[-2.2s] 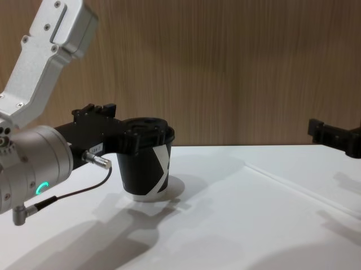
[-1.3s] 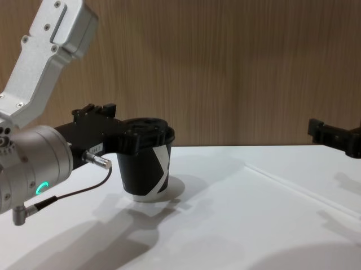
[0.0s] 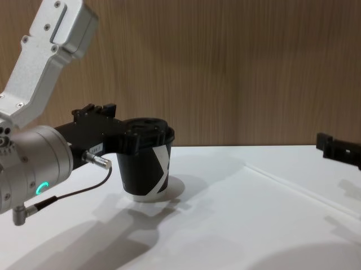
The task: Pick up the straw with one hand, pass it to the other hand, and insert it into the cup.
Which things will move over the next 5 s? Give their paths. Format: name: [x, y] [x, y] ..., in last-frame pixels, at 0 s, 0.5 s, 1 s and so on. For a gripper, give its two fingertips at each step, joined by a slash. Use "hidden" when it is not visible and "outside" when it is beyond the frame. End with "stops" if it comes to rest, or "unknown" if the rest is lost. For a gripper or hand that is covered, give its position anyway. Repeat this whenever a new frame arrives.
white straw: [302, 190] [302, 190] [302, 190] [302, 190] [302, 190] [302, 190] [301, 190] [300, 191] [297, 188] [290, 144] [277, 74]
right gripper: [320, 141]/[360, 132] [315, 173]/[359, 159] [311, 188]/[353, 174] [311, 191]/[351, 177] [310, 194]/[349, 181] [308, 198]/[345, 186] [308, 202]/[339, 192] [316, 203]/[333, 197] [322, 199]/[329, 197] [318, 158]/[325, 156] [304, 89]/[310, 86]

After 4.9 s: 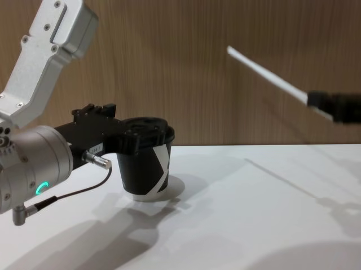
white straw: [280, 83] [262, 38] [255, 15] [256, 8] [250, 4] [240, 3] [233, 3] [231, 3] stops
left gripper: [112, 110]/[163, 134] [112, 110]/[163, 134] [112, 110]/[163, 134] [112, 110]/[163, 134] [112, 110]/[163, 134] [112, 110]/[163, 134] [112, 110]/[163, 134] [112, 110]/[163, 134] [112, 110]/[163, 134] [124, 95]/[174, 116] [137, 79]/[186, 97]
right gripper: [310, 100]/[316, 97] [277, 46]/[283, 42] outside outside outside outside outside outside outside outside outside

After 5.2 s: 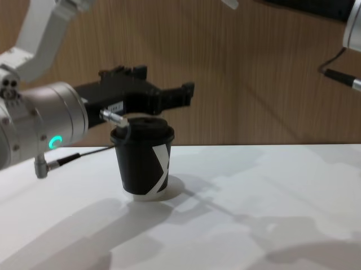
left gripper: [142, 73]/[190, 90] [130, 53]/[177, 65] [117, 34]/[164, 39] [107, 18]/[153, 19] outside outside outside outside outside outside outside

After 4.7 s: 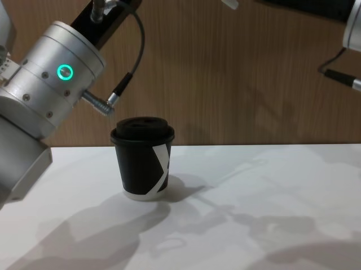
white straw: [230, 3] [230, 3] [232, 2] [233, 2] [208, 18] [180, 24] [157, 25] [141, 31] [137, 37] [141, 41] [146, 47]
left gripper: outside outside outside outside outside outside outside outside [138, 2]/[144, 3] [143, 8]/[149, 10] [150, 20]/[156, 22]

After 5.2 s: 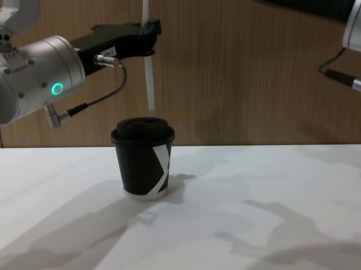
white straw: [148, 50] [151, 54] [152, 56] stops
left gripper: [152, 25]/[158, 27] [156, 32]/[162, 34] [158, 34]/[163, 36] [158, 35]/[164, 36] [159, 35]/[164, 37] [159, 35]/[164, 37] [159, 35]/[164, 37] [159, 35]/[164, 37] [158, 36]/[164, 38] [158, 38]/[164, 40] [157, 41]/[163, 42]

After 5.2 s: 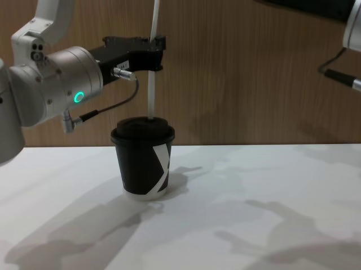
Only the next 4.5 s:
white straw: [152, 59] [154, 64] [156, 96] [152, 118] stops
left gripper: [157, 42]/[163, 43] [159, 51]/[165, 52] [153, 61]/[169, 62] [135, 74]/[168, 79] [87, 81]/[144, 90] [39, 82]/[107, 92] [20, 81]/[92, 91] [14, 80]/[88, 90] stops

